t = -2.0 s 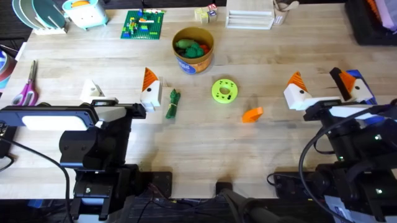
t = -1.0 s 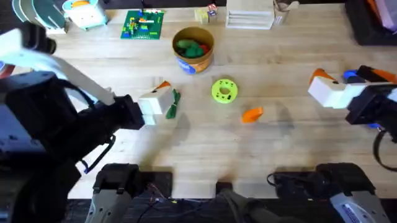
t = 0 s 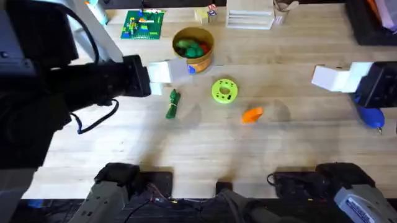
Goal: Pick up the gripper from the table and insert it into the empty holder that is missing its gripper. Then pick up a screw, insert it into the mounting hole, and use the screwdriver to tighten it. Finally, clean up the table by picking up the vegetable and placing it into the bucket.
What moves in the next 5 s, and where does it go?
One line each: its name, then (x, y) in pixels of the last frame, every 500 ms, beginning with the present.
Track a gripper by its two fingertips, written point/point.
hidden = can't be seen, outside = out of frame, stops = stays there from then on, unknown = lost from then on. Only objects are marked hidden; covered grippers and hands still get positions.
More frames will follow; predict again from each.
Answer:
left gripper: (146, 63)/(185, 62) (162, 35)/(200, 27) (161, 49)/(201, 48) (164, 62)/(207, 73) (166, 75)/(213, 98) (168, 83)/(217, 114) stops
right gripper: (316, 66)/(356, 66) (316, 66)/(356, 66) (316, 66)/(356, 66) (316, 66)/(356, 66) (316, 66)/(356, 66) (316, 66)/(356, 66) (316, 66)/(356, 66) (312, 66)/(351, 64) (279, 94)/(306, 72) (260, 120)/(273, 85) (258, 126)/(264, 94)

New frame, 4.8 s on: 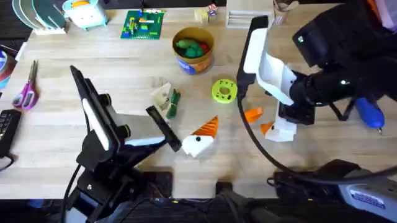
orange gripper finger: (252, 115) (252, 115) (252, 115) (251, 117) (251, 107) (235, 97) (215, 90) (200, 93) (190, 91) (185, 91) (184, 95)
right gripper: (261, 126)/(267, 92) (254, 126)/(259, 95) (253, 124)/(257, 100) (253, 117)/(255, 108) (254, 106)/(255, 100) (240, 99)/(239, 93) (223, 94)/(221, 88) (211, 94)/(209, 87) (202, 93)/(200, 85) (198, 95)/(195, 87) (195, 98)/(193, 89)

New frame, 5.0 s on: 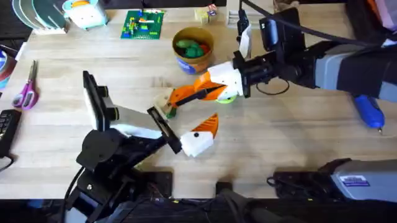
right gripper: (195, 98)/(193, 89) (187, 101)/(184, 93) (187, 98)/(184, 90) (187, 100)/(181, 90) (188, 102)/(179, 89) (188, 103)/(176, 89) (194, 98)/(182, 83) (195, 96)/(185, 84) (192, 98)/(183, 88) (189, 99)/(183, 91) (184, 98)/(180, 91)

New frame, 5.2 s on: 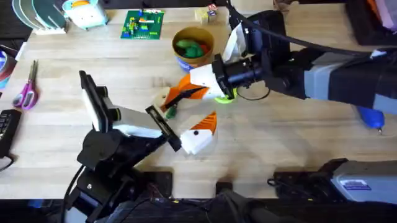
orange gripper finger: (176, 98) (173, 97) (174, 97) (178, 99) (185, 103) (193, 108) stops
left gripper: (170, 87)/(216, 110) (166, 86)/(213, 107) (167, 86)/(214, 108) (173, 88)/(217, 114) (190, 97)/(221, 127) (207, 105)/(226, 141) (211, 107)/(227, 144) stops
right gripper: (181, 97)/(177, 90) (178, 96)/(174, 87) (182, 97)/(175, 86) (190, 96)/(180, 85) (213, 84)/(200, 79) (236, 73)/(219, 73) (236, 80)/(222, 78) (230, 92)/(221, 86) (226, 101)/(221, 92) (226, 100)/(223, 92) (228, 99)/(225, 94)

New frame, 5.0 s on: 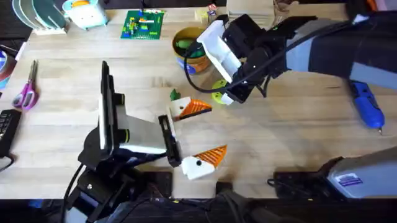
orange gripper finger: (195, 108) (195, 108) (195, 108) (195, 108) (195, 108) (195, 108) (195, 108) (195, 108) (195, 108) (195, 110) (202, 125)
small black screw: hidden hidden hidden hidden hidden hidden hidden hidden (182, 107) (182, 108) (187, 125)
left gripper: (212, 108)/(227, 144) (212, 108)/(227, 144) (212, 108)/(227, 144) (212, 108)/(227, 145) (212, 108)/(227, 145) (212, 108)/(227, 145) (212, 108)/(227, 145) (212, 108)/(227, 145) (212, 108)/(227, 145) (213, 110)/(227, 144) (218, 125)/(219, 126)
right gripper: (228, 99)/(225, 94) (230, 92)/(228, 90) (224, 82)/(222, 80) (203, 81)/(201, 79) (188, 94)/(186, 93) (183, 104)/(181, 102) (183, 107)/(181, 105) (186, 108)/(182, 100) (193, 107)/(195, 79) (226, 84)/(246, 37) (227, 84)/(246, 36)

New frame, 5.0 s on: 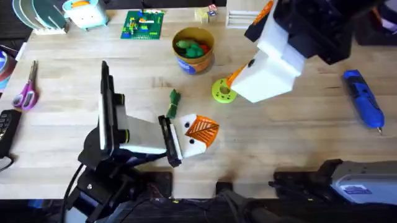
blue electric screwdriver: (364, 100) (364, 100) (364, 100) (364, 100) (364, 100) (364, 100) (364, 100) (364, 100) (365, 101) (367, 97) (373, 86)
right gripper: (227, 84)/(246, 36) (271, 37)/(282, 7) (300, 49)/(315, 26) (329, 62)/(348, 44) (359, 74)/(381, 62) (368, 84)/(394, 74) (350, 85)/(373, 81) (344, 87)/(366, 85) (345, 88)/(363, 88) (350, 84)/(366, 85) (359, 72)/(377, 73)

